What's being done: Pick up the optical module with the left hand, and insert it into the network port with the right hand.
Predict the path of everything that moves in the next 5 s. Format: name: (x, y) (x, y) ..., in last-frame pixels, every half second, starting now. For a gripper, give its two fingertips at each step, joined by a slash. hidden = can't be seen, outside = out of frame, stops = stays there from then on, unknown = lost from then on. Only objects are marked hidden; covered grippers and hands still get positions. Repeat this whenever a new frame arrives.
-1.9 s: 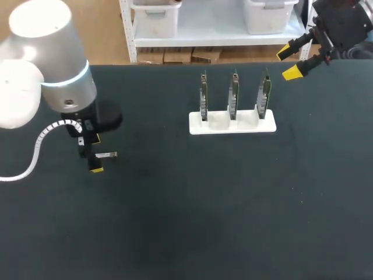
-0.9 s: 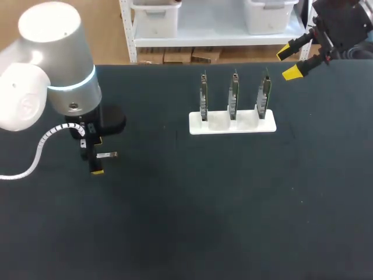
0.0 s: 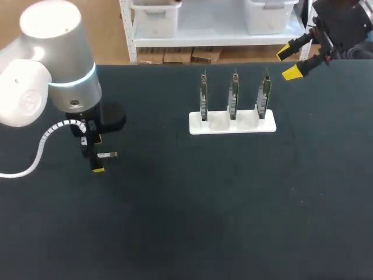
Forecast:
small silver optical module: (105, 155) (105, 154) (105, 152) (109, 141) (117, 118) (125, 95) (137, 72) (163, 53) (195, 44) (210, 44) (221, 41)
robot's left gripper: (98, 143)/(99, 169) (98, 151)/(99, 160) (98, 153)/(98, 156) (101, 135)/(101, 138) (96, 109)/(97, 112) (111, 102)/(111, 105) (133, 70)/(133, 73) (140, 65)/(141, 68) (193, 45)/(193, 48) (204, 50)/(204, 53) (216, 43)/(217, 46)

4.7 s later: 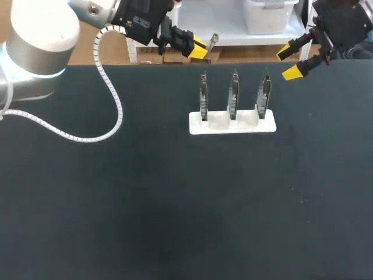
small silver optical module: (211, 44) (227, 39) (243, 35) (256, 43) (263, 48) (267, 51) (272, 53) (274, 54) stops
robot's left gripper: (204, 50)/(204, 53) (224, 43)/(224, 46) (236, 42)/(237, 45) (250, 53)/(251, 55) (260, 54)/(260, 57) (262, 58)/(263, 60) (267, 61)/(268, 63) (268, 61)/(269, 64) stops

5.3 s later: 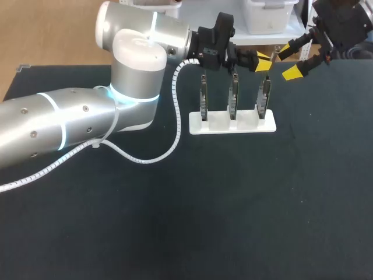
robot's right gripper: (284, 75)/(279, 58) (284, 75)/(279, 58) (284, 75)/(279, 58) (284, 75)/(279, 58) (284, 75)/(279, 58) (286, 72)/(282, 54) (284, 68)/(279, 49) (282, 67)/(275, 46) (280, 64)/(272, 44) (279, 63)/(270, 43) (276, 57)/(273, 49)

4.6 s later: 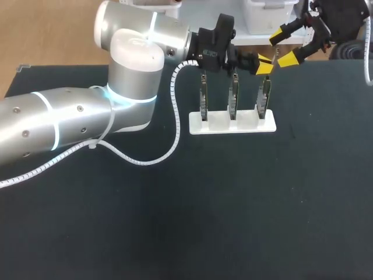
robot's left gripper: (270, 66)/(270, 68) (270, 66)/(270, 68) (270, 65)/(270, 69) (269, 57)/(272, 76) (259, 54)/(262, 77) (260, 55)/(264, 80) stops
robot's right gripper: (279, 63)/(270, 43) (275, 56)/(273, 51) (274, 56)/(273, 53) (274, 56)/(273, 52) (276, 56)/(274, 53) (276, 56)/(275, 52) (278, 56)/(277, 53) stops

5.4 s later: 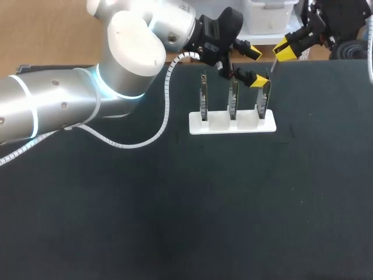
small silver optical module: (276, 62) (275, 63) (275, 64) (274, 63) (270, 65) (270, 65) (269, 66) stops
robot's right gripper: (277, 57)/(276, 53) (276, 58)/(275, 55) (277, 58)/(275, 55) (274, 57)/(273, 54) (271, 60)/(269, 57) (271, 61)/(269, 57) (269, 60)/(268, 57) (270, 64)/(269, 61) stops

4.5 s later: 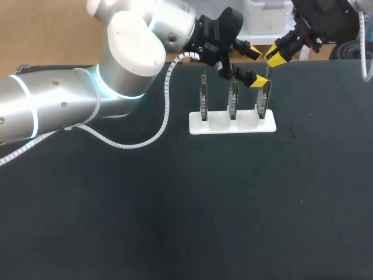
robot's right gripper: (269, 63)/(268, 59) (268, 63)/(266, 60) (268, 63)/(267, 60) (268, 65)/(267, 61) (269, 66)/(267, 63) (269, 68)/(267, 64) (271, 69)/(266, 51) (282, 72)/(277, 50) (287, 71)/(283, 53) (286, 60)/(286, 59) (283, 55)/(283, 55)

